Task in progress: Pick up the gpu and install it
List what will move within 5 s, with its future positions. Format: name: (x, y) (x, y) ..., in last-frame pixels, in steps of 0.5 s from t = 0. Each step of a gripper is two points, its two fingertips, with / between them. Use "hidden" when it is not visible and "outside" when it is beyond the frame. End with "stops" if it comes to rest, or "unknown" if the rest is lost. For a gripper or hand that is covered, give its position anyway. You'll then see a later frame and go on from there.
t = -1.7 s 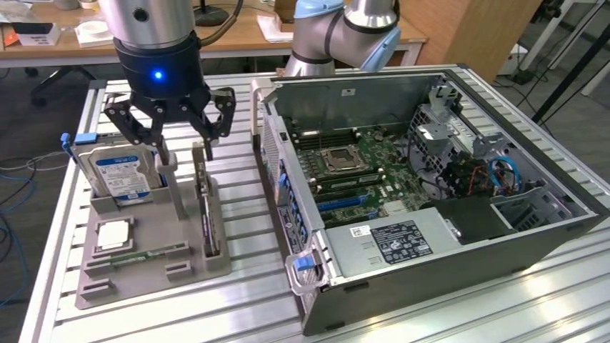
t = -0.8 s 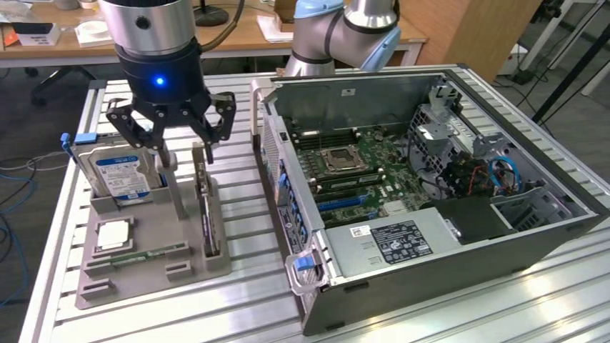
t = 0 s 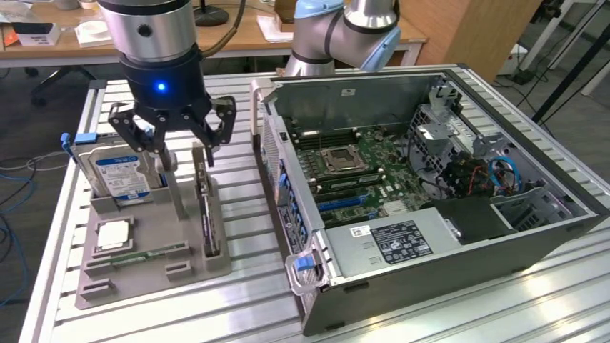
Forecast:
black two-finger gripper: (168, 171)/(212, 167) (168, 172)/(212, 169) (169, 174)/(212, 170) (169, 175)/(212, 172) (170, 177)/(212, 173) (170, 178)/(212, 174) stops

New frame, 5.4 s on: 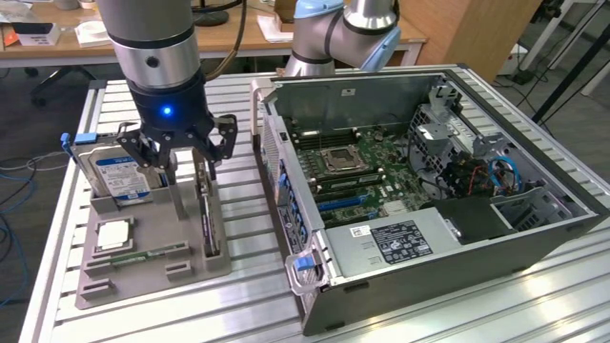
black two-finger gripper: (172, 184)/(213, 180) (172, 185)/(213, 181) (172, 186)/(213, 182) (173, 187)/(214, 182) (173, 188)/(214, 183) (173, 188)/(214, 184) (173, 190)/(214, 186) (173, 192)/(214, 189) (174, 194)/(215, 191) stops

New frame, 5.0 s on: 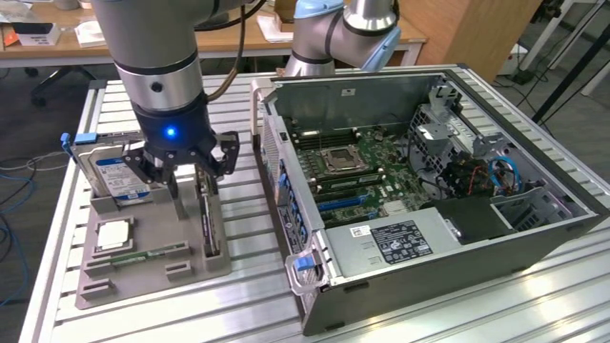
black two-finger gripper: (175, 198)/(215, 193) (178, 201)/(218, 197) (179, 204)/(219, 200) (180, 206)/(220, 202) (181, 208)/(221, 204) (181, 210)/(221, 206) (182, 212)/(221, 208) (182, 215)/(222, 210) stops

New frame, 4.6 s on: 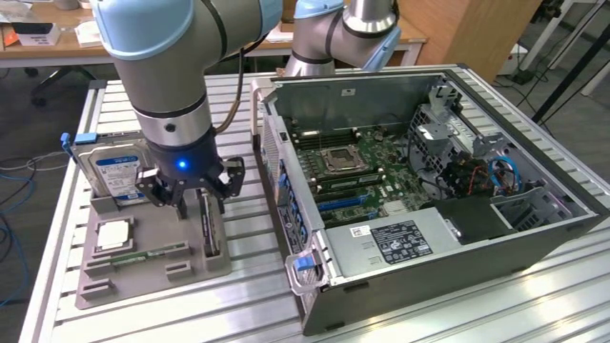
black two-finger gripper: (183, 217)/(222, 212) (185, 218)/(221, 213) (188, 218)/(220, 214) (188, 218)/(220, 214) (188, 219)/(220, 214) (189, 219)/(219, 215) (192, 219)/(217, 215) stops

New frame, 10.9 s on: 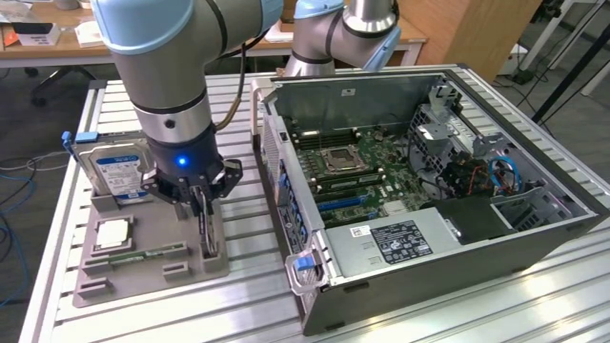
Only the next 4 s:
graphics card: (203, 204) (202, 202) (202, 200) (201, 197) (200, 194) (200, 192) stops
black two-finger gripper: (196, 216)/(211, 214) (196, 215)/(211, 213) (196, 212)/(210, 210) (195, 209)/(209, 207) (195, 206)/(209, 204) (194, 204)/(208, 202) stops

